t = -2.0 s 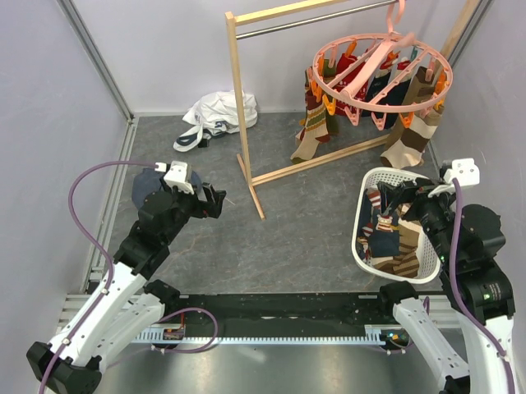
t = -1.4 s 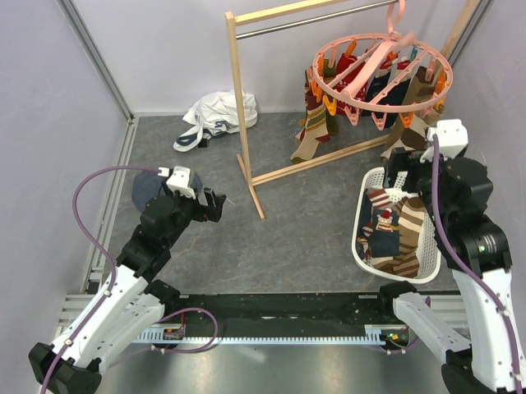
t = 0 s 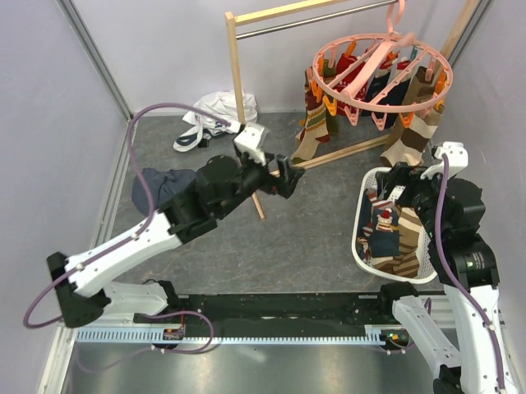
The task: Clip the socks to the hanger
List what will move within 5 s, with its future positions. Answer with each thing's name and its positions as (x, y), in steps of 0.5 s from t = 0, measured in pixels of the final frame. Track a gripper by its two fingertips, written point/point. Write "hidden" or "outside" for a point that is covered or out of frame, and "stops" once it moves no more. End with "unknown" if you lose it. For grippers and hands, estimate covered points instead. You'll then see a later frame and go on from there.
robot's left gripper: (275, 156)/(303, 168) (313, 119)/(340, 125) (312, 112)/(332, 113) (321, 109)/(341, 111) (323, 107)/(342, 108) (326, 101)/(343, 102) (334, 100)/(341, 100) (333, 109)/(339, 110) (328, 108)/(335, 109) stops
robot's right gripper: (379, 172)/(410, 173) (370, 184)/(399, 183) (373, 193)/(403, 190) (376, 197)/(406, 193) (378, 198)/(409, 193) (378, 198)/(409, 193) (375, 200)/(405, 196) (362, 199)/(390, 204) (373, 207)/(393, 215) (382, 212)/(391, 217) (386, 219)/(386, 219)

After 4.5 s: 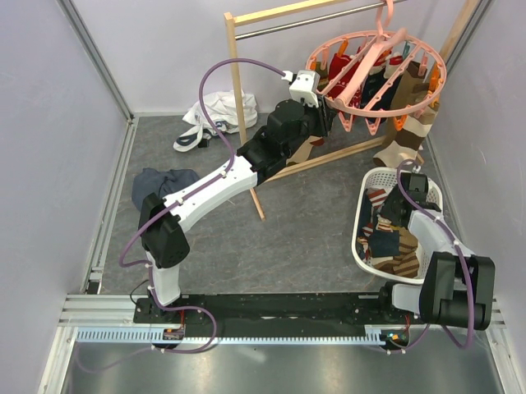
navy Santa sock: (384, 232) (383, 234) (380, 225) (372, 201) (351, 177) (337, 168) (334, 167) stops
robot's right gripper: (382, 212)/(390, 217) (386, 219)/(386, 219) (382, 204)/(382, 204) (375, 171)/(375, 171) (356, 152)/(356, 152) (334, 154)/(334, 154) (335, 153)/(335, 153) (338, 147)/(338, 147) (338, 144)/(338, 144) (339, 144)/(339, 144) (338, 149)/(338, 149)

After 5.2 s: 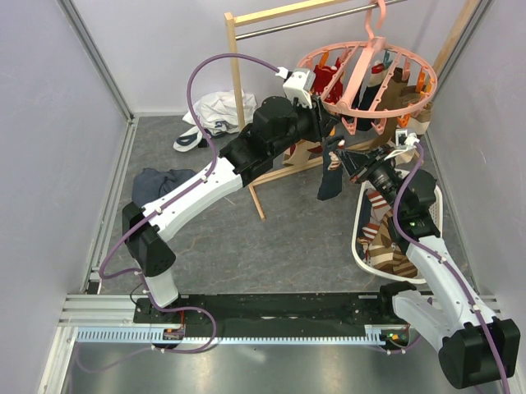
navy Santa sock: (331, 168) (331, 165) (331, 163) (331, 166) (330, 166) (330, 164) (331, 162) (331, 162) (328, 160) (328, 150) (326, 159)
robot's left gripper: (331, 117)/(338, 118) (331, 117)/(338, 119) (331, 119)/(337, 121) (331, 117)/(337, 119) (331, 118)/(337, 119) (330, 119)/(337, 120) (330, 119)/(337, 121) (332, 120)/(338, 121) (325, 119)/(346, 124) (318, 117)/(343, 123) (320, 127)/(345, 140)
robot's right gripper: (338, 150)/(338, 150) (339, 148)/(339, 148) (340, 144)/(340, 144) (338, 147)/(338, 147) (338, 147)/(338, 147) (339, 143)/(339, 143) (338, 139)/(338, 139) (336, 136)/(336, 136) (337, 135)/(337, 135) (335, 149)/(350, 145) (351, 152)/(372, 147)

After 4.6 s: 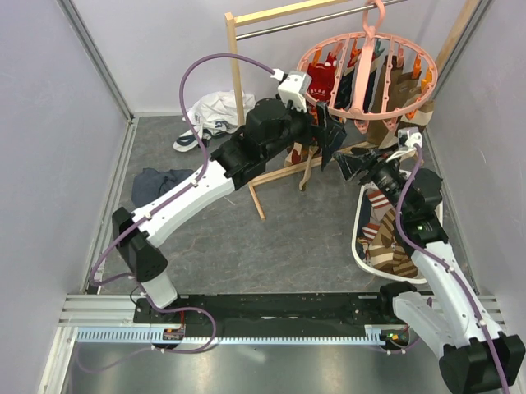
pink round clip hanger: (367, 75) (367, 76) (367, 75) (367, 75) (367, 75) (366, 75) (363, 78) (357, 78) stops
navy Santa sock: (330, 148) (326, 161) (330, 159) (331, 153) (328, 154) (324, 153) (320, 154) (315, 155) (311, 155) (309, 152) (304, 150)
robot's left gripper: (315, 117)/(340, 124) (323, 131)/(349, 144) (334, 141)/(354, 150) (338, 139)/(355, 147) (340, 132)/(357, 140) (343, 127)/(360, 133) (346, 126)/(363, 131) (333, 125)/(354, 130) (334, 126)/(352, 129) (341, 126)/(344, 126) (342, 124)/(342, 124)
robot's right gripper: (336, 153)/(352, 148) (351, 149)/(372, 144) (358, 138)/(376, 133) (356, 130)/(369, 122) (353, 132)/(360, 125) (349, 137)/(354, 133) (343, 137)/(344, 136) (335, 141)/(336, 140) (331, 142)/(333, 140) (332, 141)/(334, 140) (348, 151)/(366, 147)

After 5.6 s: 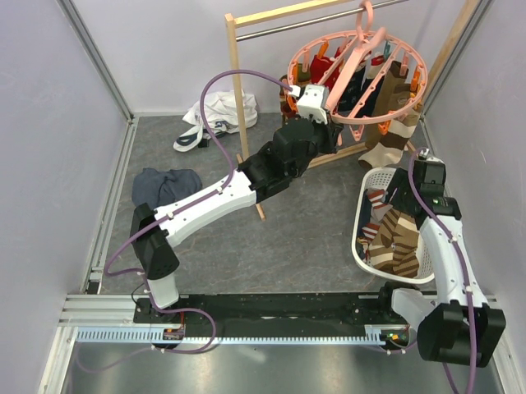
navy Santa sock: (365, 225) (365, 225) (365, 225) (363, 220) (362, 214) (387, 188) (383, 200) (381, 201) (379, 199) (377, 198) (378, 207)
robot's right gripper: (385, 197)/(404, 206) (384, 200)/(398, 210) (365, 215)/(372, 221) (358, 213)/(361, 217) (362, 209)/(362, 209) (396, 181)/(403, 186) (388, 200)/(401, 210) (377, 213)/(390, 218) (384, 198)/(384, 198) (392, 202)/(392, 202) (386, 190)/(402, 200)

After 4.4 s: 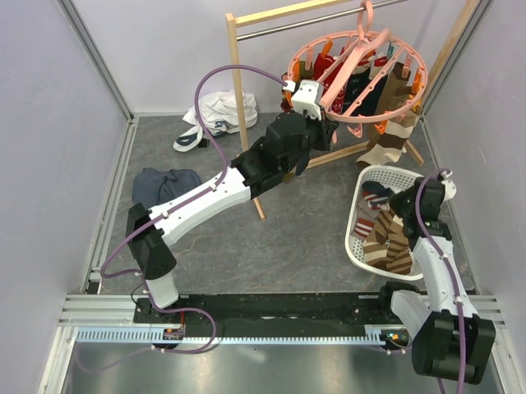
pink round clip hanger: (358, 76) (357, 76) (356, 77) (355, 77) (355, 77) (354, 77) (353, 78) (351, 80) (347, 81) stops
navy Santa sock: (377, 197) (378, 207) (377, 208) (376, 208) (376, 209) (376, 209) (376, 208) (369, 205) (353, 190) (340, 174) (332, 168)
robot's right gripper: (393, 196)/(393, 196) (388, 192)/(403, 202) (360, 207)/(375, 209) (369, 217)/(380, 218) (371, 220)/(379, 221) (377, 220)/(383, 221) (379, 223)/(379, 223) (368, 204)/(368, 204) (351, 173)/(351, 173) (344, 153)/(344, 153) (340, 150)/(340, 150)

